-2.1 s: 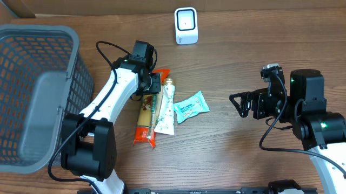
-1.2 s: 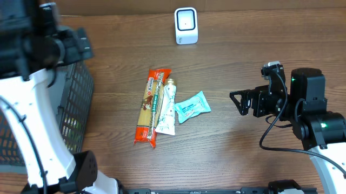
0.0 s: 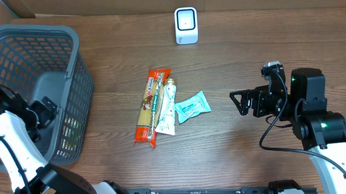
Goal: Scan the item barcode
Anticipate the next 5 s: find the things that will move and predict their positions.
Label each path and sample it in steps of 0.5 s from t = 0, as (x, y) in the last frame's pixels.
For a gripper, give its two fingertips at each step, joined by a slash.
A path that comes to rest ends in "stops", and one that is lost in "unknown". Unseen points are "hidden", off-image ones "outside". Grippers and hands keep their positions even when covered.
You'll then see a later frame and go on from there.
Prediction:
green snack pouch: (70, 134) (70, 134) (70, 134) (83, 112) (97, 89) (110, 67) (174, 78) (208, 90) (214, 96) stops
left gripper: (56, 109)/(40, 136) (63, 128)/(54, 141) (63, 129)/(59, 136) (80, 105)/(77, 111) (98, 80)/(96, 86) (116, 55)/(114, 60) (185, 67)/(179, 70) (219, 82)/(205, 81) (229, 81)/(207, 77) (199, 61)/(188, 61) (172, 52)/(169, 57)
right gripper: (230, 94)/(231, 96) (230, 94)/(231, 96) (230, 94)/(231, 96) (229, 92)/(230, 94) (227, 90)/(228, 93) (225, 88)/(227, 91) (268, 70)/(269, 72) (287, 71)/(288, 73) stops

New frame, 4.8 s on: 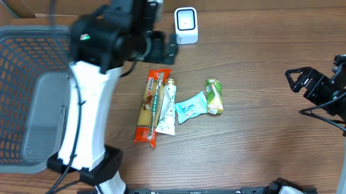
grey plastic basket: (43, 99) (43, 99) (43, 99) (42, 98) (38, 97) (23, 97) (19, 98) stops
left gripper: (176, 48)/(173, 53) (166, 58)/(163, 63) (155, 68)/(153, 73) (138, 74)/(137, 79) (118, 80)/(117, 84) (101, 86)/(100, 89) (95, 91)/(94, 94) (92, 92)/(92, 95) (106, 84)/(105, 87) (120, 77)/(119, 80) (122, 76)/(121, 79)
right gripper: (285, 72)/(287, 74) (285, 72)/(286, 75) (284, 73)/(285, 75) (284, 73)/(285, 76) (283, 74)/(284, 77) (282, 74)/(283, 77) (282, 74)/(283, 77) (282, 74)/(283, 77) (268, 74)/(269, 77) (238, 80)/(241, 83) (214, 92)/(217, 95)

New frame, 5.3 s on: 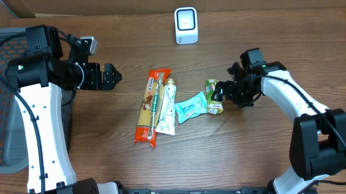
green snack pouch: (214, 96) (214, 96) (215, 97) (215, 97) (203, 85) (188, 70) hidden hidden hidden (192, 15) (197, 14)
right gripper: (212, 96)/(216, 99) (210, 102)/(218, 104) (209, 107)/(219, 108) (212, 107)/(218, 108) (202, 96)/(207, 98) (189, 82)/(192, 85) (187, 53)/(190, 55) (192, 13)/(197, 15) (192, 10)/(196, 11) (190, 17)/(194, 18) (194, 16)/(198, 17)

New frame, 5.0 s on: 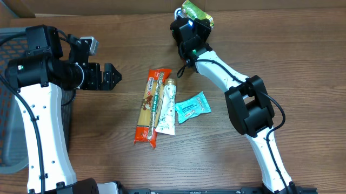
green snack pouch: (197, 14) (233, 35) (270, 55) (289, 77) (292, 85) stops
teal wipes packet: (192, 107) (192, 107) (192, 107) (192, 107) (192, 107) (192, 107) (192, 108) (189, 109) (186, 110) (188, 109) (189, 108)
right gripper: (194, 16)/(198, 17) (228, 39)/(233, 40) (263, 61)/(267, 64) (278, 81)/(282, 85) (256, 77)/(261, 81) (217, 80)/(223, 82) (193, 103)/(200, 104) (193, 103)/(199, 105) (194, 103)/(199, 105) (203, 97)/(207, 99) (208, 99)/(211, 100)

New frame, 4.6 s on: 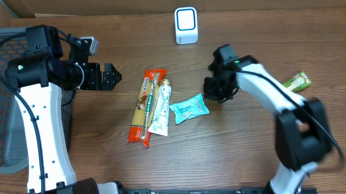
teal wipes packet: (189, 108) (189, 108) (189, 108) (190, 108) (193, 106) (201, 101) (197, 106) (193, 111) (193, 114) (194, 113) (198, 109)
right gripper: (205, 95)/(209, 98) (208, 100)/(212, 100) (174, 117)/(187, 121) (168, 119)/(179, 128) (172, 117)/(181, 126) (180, 112)/(186, 119) (182, 108)/(188, 114) (181, 104)/(188, 111) (175, 106)/(185, 119) (172, 116)/(184, 126) (181, 119)/(187, 126)

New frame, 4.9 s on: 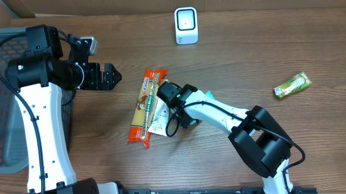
teal wipes packet: (198, 109) (200, 108) (199, 113) (198, 116) (198, 116) (197, 116) (195, 115) (195, 110) (177, 117) (181, 115) (184, 112)
right gripper: (181, 119)/(187, 126) (183, 119)/(189, 125) (179, 114)/(187, 123) (181, 105)/(191, 113) (188, 110)/(199, 119) (192, 116)/(202, 123) (195, 115)/(198, 123) (195, 112)/(198, 117) (183, 117)/(185, 120) (186, 116)/(189, 119) (189, 114)/(192, 117)

